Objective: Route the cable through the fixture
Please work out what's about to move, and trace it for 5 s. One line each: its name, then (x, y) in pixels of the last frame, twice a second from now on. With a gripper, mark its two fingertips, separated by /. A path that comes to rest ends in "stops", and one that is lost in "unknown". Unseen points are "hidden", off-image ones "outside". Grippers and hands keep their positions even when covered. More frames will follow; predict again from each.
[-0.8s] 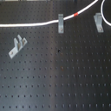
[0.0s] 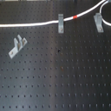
white cable with red band: (65, 19) (63, 20) (62, 21) (61, 22) (61, 22) (59, 22) (57, 23) (57, 22) (59, 22) stops
robot gripper: (109, 2)/(108, 0) (105, 8)/(104, 5) (101, 13)/(100, 11) (99, 15)/(99, 12) (99, 14)/(99, 11) (96, 16)/(96, 13) (93, 17)/(92, 14) (93, 15)/(93, 13) (92, 3)/(92, 1) (92, 3)/(92, 1) (91, 1)/(90, 0)

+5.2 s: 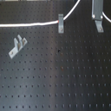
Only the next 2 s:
white cable with red band: (59, 21) (57, 23) (56, 22) (56, 23) (55, 24)
robot gripper: (90, 0)/(90, 0) (89, 7)/(89, 4) (86, 8)/(86, 5) (82, 14)/(83, 11) (80, 19)/(81, 16)

